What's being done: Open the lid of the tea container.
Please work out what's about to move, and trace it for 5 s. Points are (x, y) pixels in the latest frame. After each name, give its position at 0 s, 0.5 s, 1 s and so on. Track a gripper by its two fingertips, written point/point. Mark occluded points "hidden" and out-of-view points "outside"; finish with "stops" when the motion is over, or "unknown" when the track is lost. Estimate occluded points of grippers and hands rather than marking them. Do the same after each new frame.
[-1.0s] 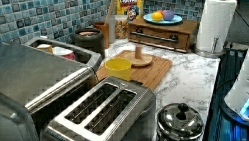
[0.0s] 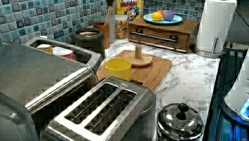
black robot gripper: outside (131, 20)/(137, 15) (129, 21)/(145, 17) (127, 28)/(145, 25) (128, 40)/(147, 37) (133, 49)/(151, 46) (134, 55)/(150, 53) (134, 59)/(149, 58) (134, 59)/(146, 58) (134, 58)/(143, 57) (133, 54)/(140, 52)

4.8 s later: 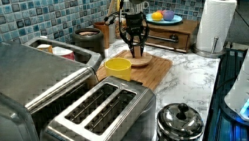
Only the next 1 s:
round wooden lid with peg handle: (138, 58) (135, 48) (132, 38)
black robot gripper: (134, 58)/(142, 56) (131, 48)/(139, 46) (127, 38)/(135, 36)

